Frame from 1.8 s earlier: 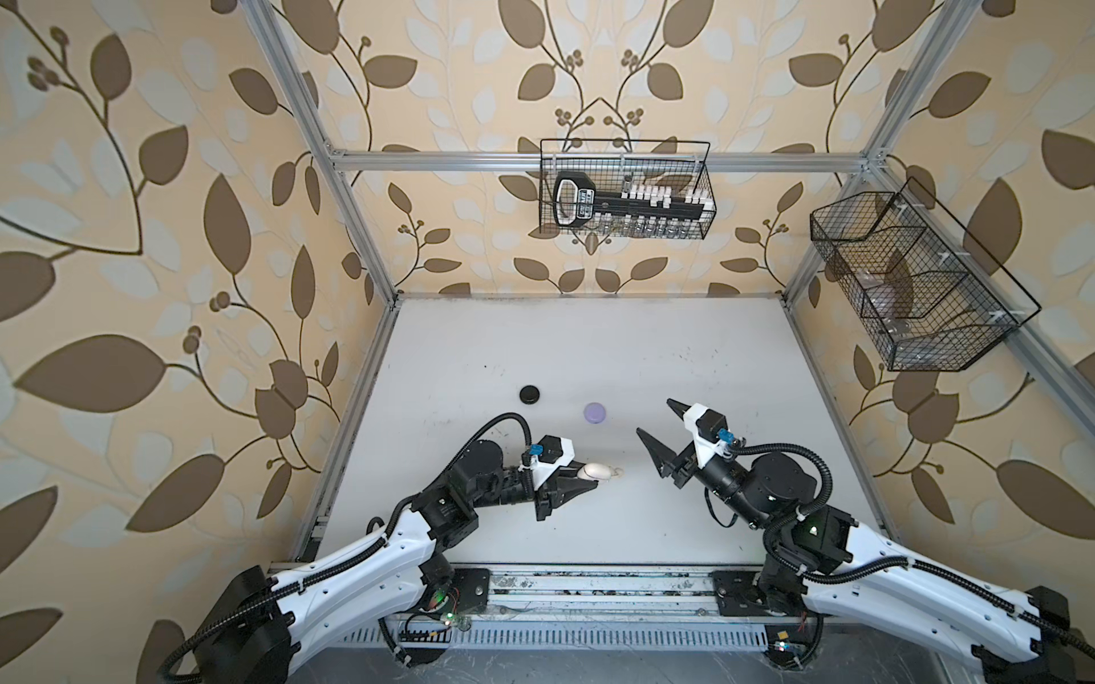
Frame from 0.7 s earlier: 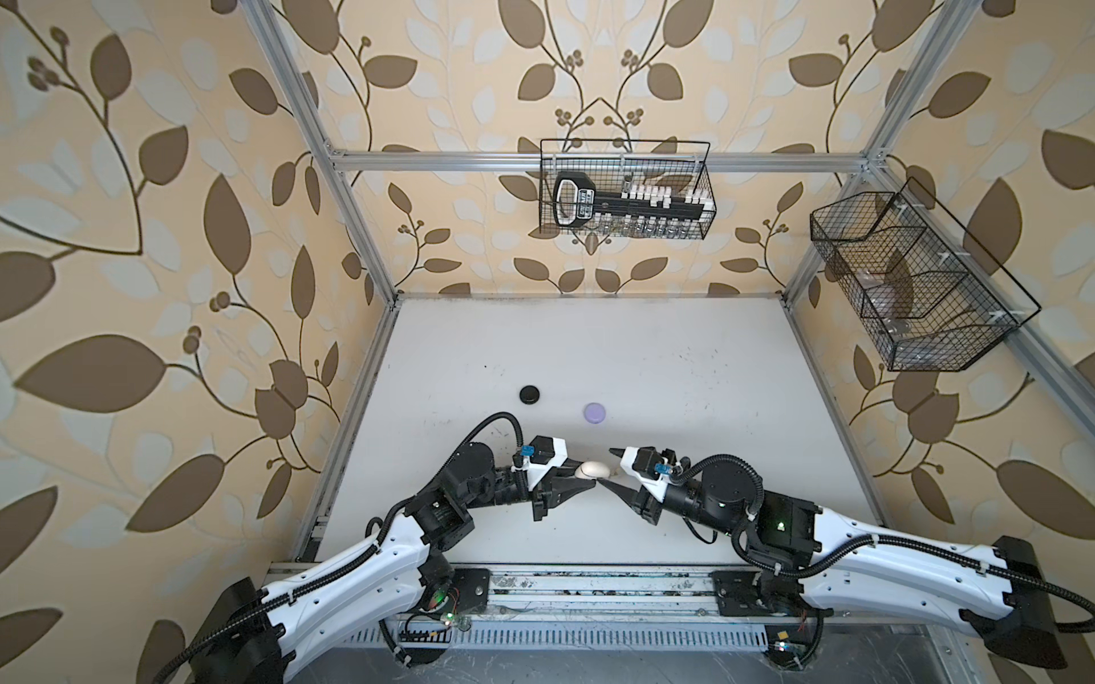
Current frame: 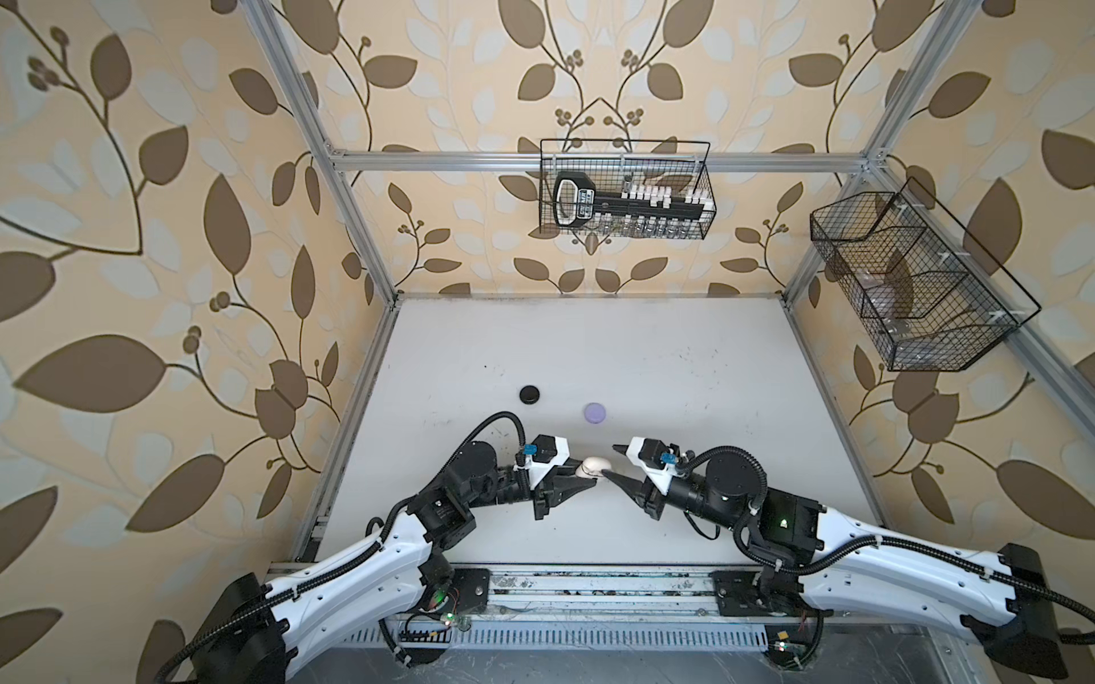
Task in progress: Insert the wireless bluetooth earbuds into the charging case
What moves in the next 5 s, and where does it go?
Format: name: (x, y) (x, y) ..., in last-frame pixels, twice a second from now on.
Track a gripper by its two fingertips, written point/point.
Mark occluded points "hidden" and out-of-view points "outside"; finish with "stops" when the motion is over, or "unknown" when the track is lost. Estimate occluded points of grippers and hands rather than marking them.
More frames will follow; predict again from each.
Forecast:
pale pink charging case: (594, 467) (597, 475) (592, 451) (583, 434) (558, 414) (546, 416) stops
robot's left gripper: (592, 470)/(595, 482) (594, 479)/(596, 492) (591, 456)/(595, 467) (582, 437)/(587, 447) (559, 419)/(565, 427) (546, 421)/(553, 429) stops
robot's right gripper: (604, 470)/(614, 448) (608, 455)/(620, 435) (652, 407)/(680, 397) (643, 447)/(669, 446) (615, 476)/(639, 471) (606, 475)/(631, 466) (615, 480)/(640, 470) (633, 471)/(652, 466) (629, 463)/(648, 457) (621, 457)/(638, 451) (629, 453)/(639, 451)

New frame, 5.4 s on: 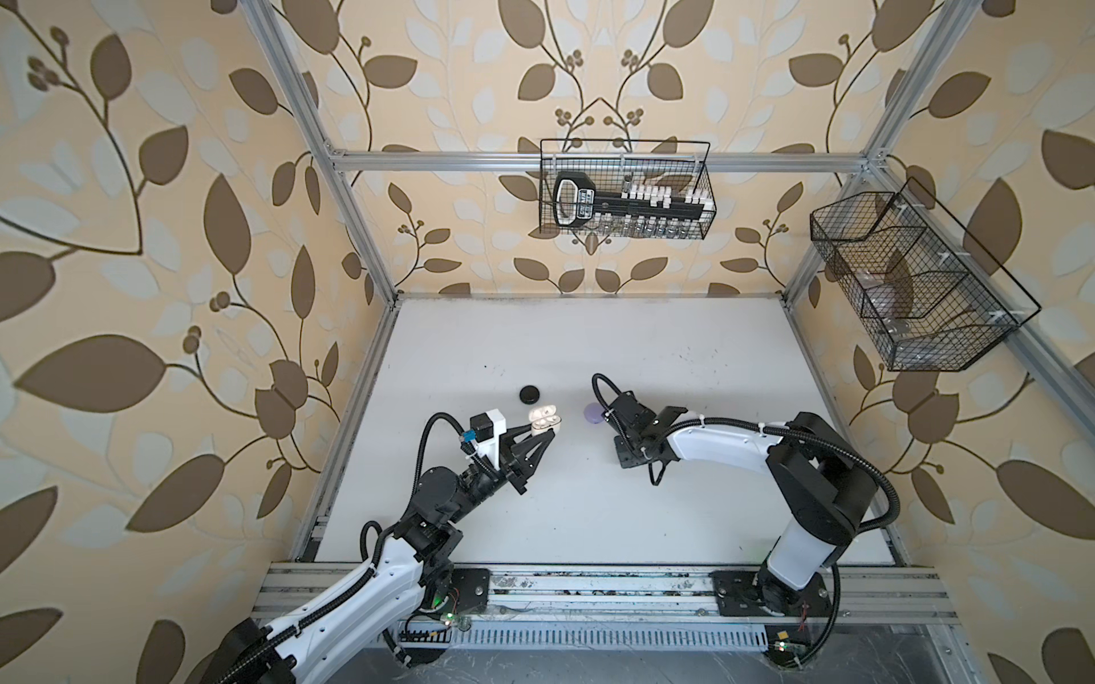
pale pink charging case: (544, 419) (544, 419) (544, 419) (544, 419) (543, 419) (542, 419) (549, 422) (561, 426) (573, 432) (589, 443) (589, 446)
robot's left gripper: (545, 424)/(551, 432) (544, 424)/(551, 432) (544, 424)/(551, 432) (544, 424)/(551, 432) (544, 424)/(550, 432) (543, 425)/(550, 433) (545, 425)/(551, 433) (555, 429)/(561, 436) (576, 438)/(581, 446) (590, 450)/(594, 460) (591, 453)/(594, 464)
robot's right gripper: (631, 451)/(640, 449) (639, 458)/(650, 456) (641, 455)/(651, 453) (641, 454)/(652, 452) (640, 456)/(650, 455) (640, 453)/(649, 452) (647, 459)/(653, 458) (644, 437)/(651, 437) (634, 417)/(640, 417) (614, 428)/(619, 427) (606, 435)/(611, 433)

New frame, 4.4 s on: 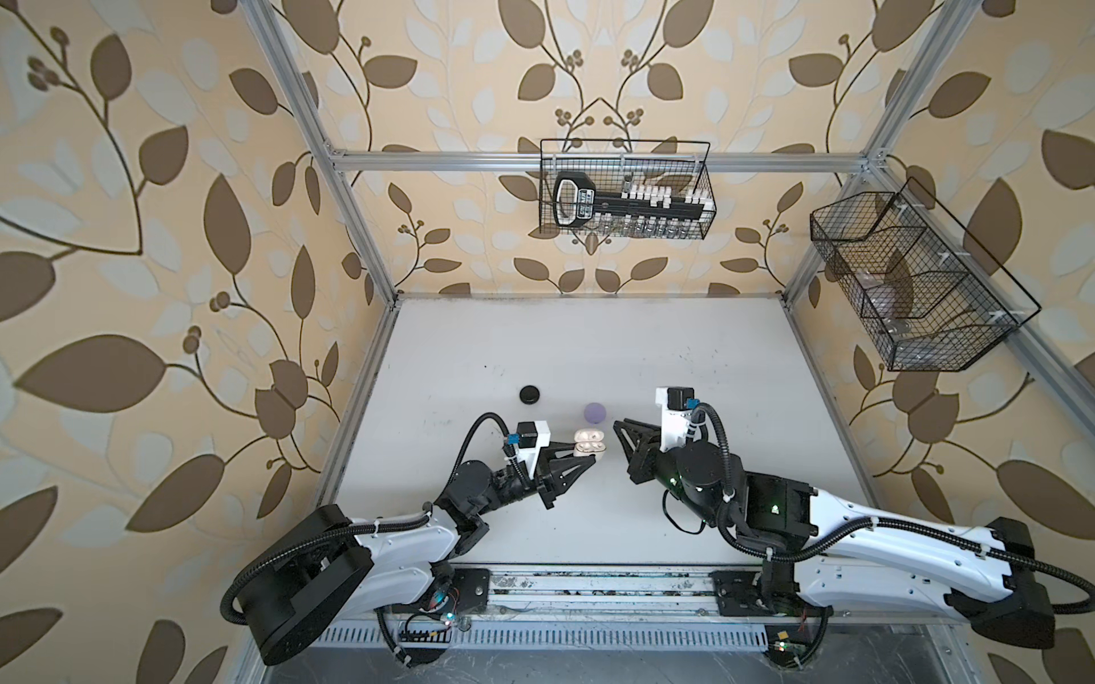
pale wireless earbud: (616, 424) (609, 430) (602, 436) (600, 435) (600, 437) (606, 434) (594, 435) (589, 435) (587, 436) (586, 441) (587, 445)
robot's right gripper: (617, 424)/(623, 423) (607, 433)/(612, 432) (604, 438)/(609, 436) (601, 437)/(606, 435) (601, 441)/(605, 439) (608, 437)/(612, 435) (596, 438)/(600, 436) (591, 438)/(596, 436) (590, 440)/(594, 437) (588, 442)/(593, 439) (590, 449)/(595, 446)

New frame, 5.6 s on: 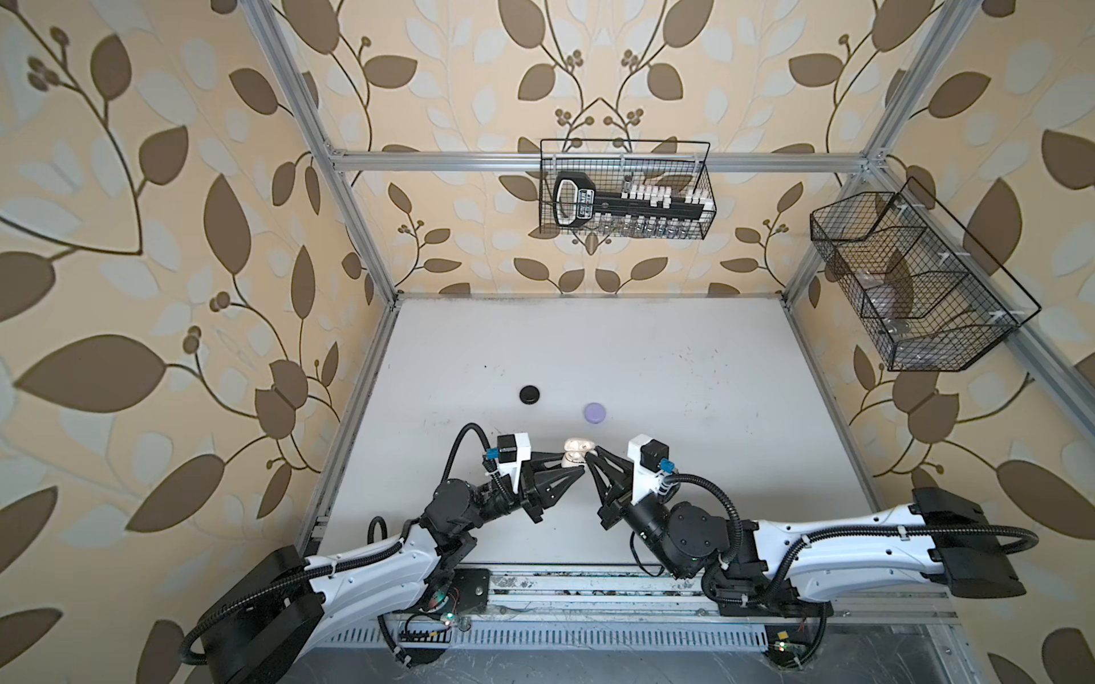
pale wireless earbud: (583, 451) (582, 454) (583, 460) (585, 470) (584, 474) (585, 475) (583, 473) (575, 465) stops
robot's left gripper: (577, 455)/(581, 466) (576, 457)/(580, 468) (576, 459)/(580, 471) (577, 471)/(580, 485) (578, 474)/(581, 488) (579, 475)/(581, 488) (573, 471)/(577, 484) (566, 463)/(570, 477) stops
robot's right gripper: (588, 455)/(593, 452) (585, 460)/(596, 453) (593, 465)/(606, 453) (591, 473)/(601, 463) (587, 475)/(593, 468) (584, 476)/(592, 468) (646, 418)/(672, 409) (646, 447)/(675, 442) (626, 472)/(650, 463) (632, 464)/(648, 458) (634, 458)/(650, 455)

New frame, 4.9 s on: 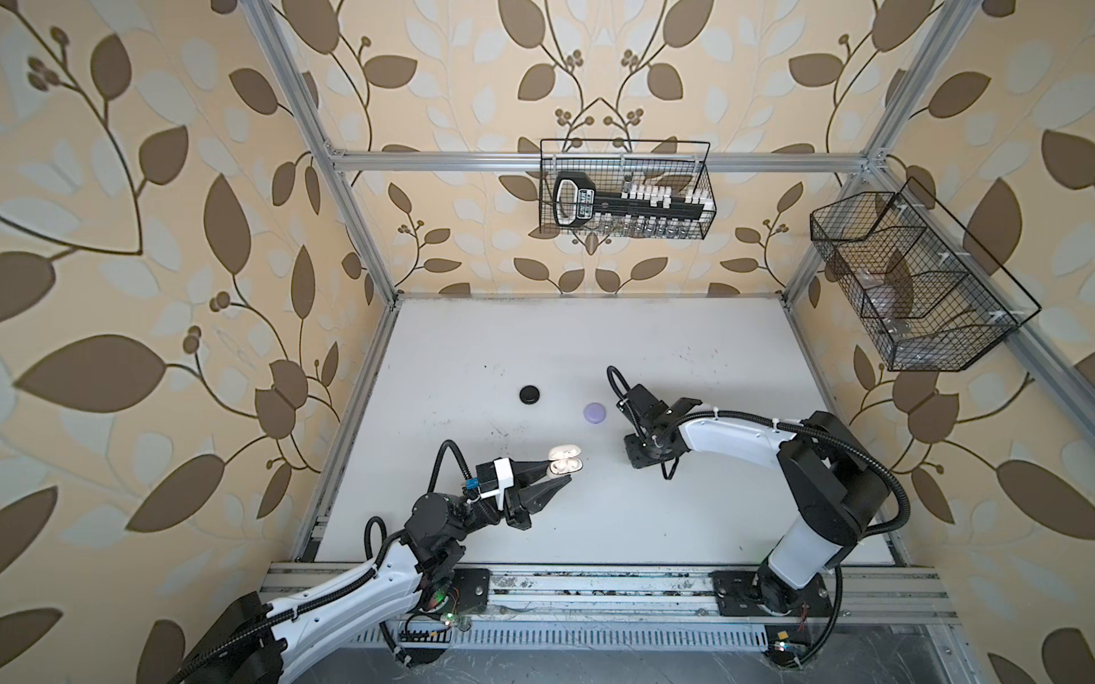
pale wireless earbud: hidden hidden hidden hidden hidden hidden (635, 430) (606, 446) (584, 450) stops
robot's right gripper: (635, 457)/(650, 453) (633, 461)/(647, 458) (633, 464)/(646, 460) (634, 464)/(644, 461) (638, 467)/(645, 465) (640, 431)/(647, 431) (635, 432)/(641, 431) (603, 453)/(607, 449) (583, 452)/(587, 449) stops

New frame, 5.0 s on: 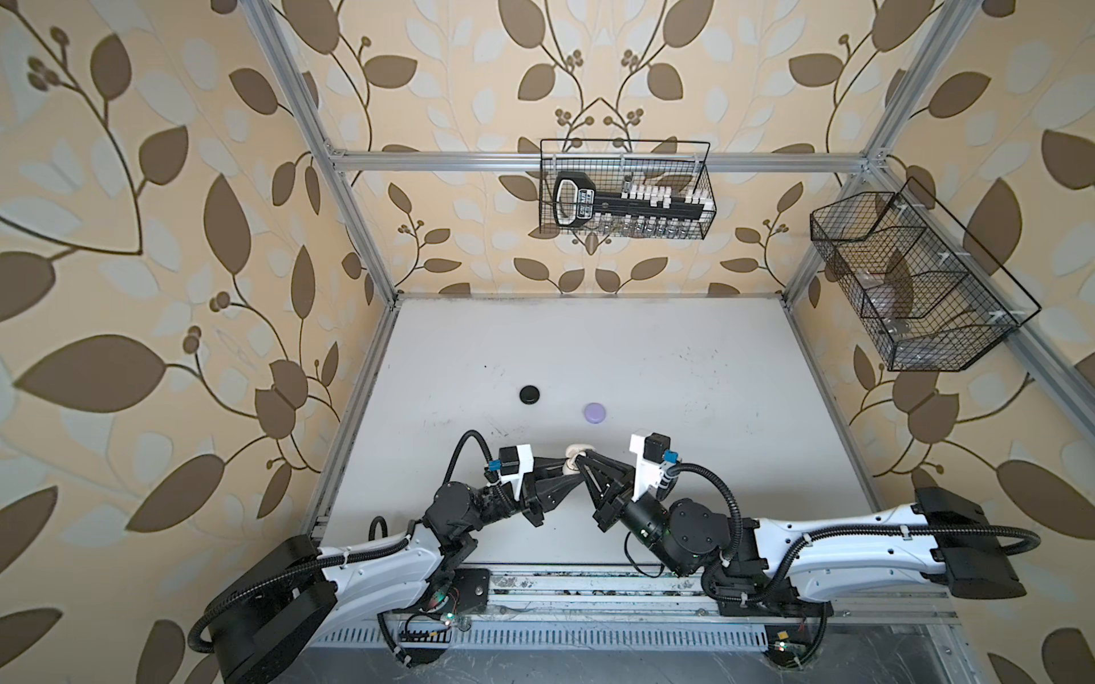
pale pink charging case: (578, 458) (577, 460) (578, 463) (578, 467) (580, 476) stops
pale wireless earbud: (578, 455) (578, 456) (577, 461) (575, 466) (576, 478) (576, 487) stops
robot's left gripper: (579, 462)/(583, 474) (578, 463)/(582, 475) (579, 466)/(582, 479) (579, 468)/(582, 481) (579, 480)/(582, 494) stops
robot's right gripper: (579, 458)/(583, 456) (580, 461)/(584, 459) (577, 465)/(580, 464) (587, 467)/(598, 459) (581, 489)/(598, 459) (561, 511)/(577, 473) (564, 505)/(577, 478) (567, 509)/(579, 483) (592, 493)/(602, 475) (609, 442)/(619, 435) (587, 458)/(594, 451)

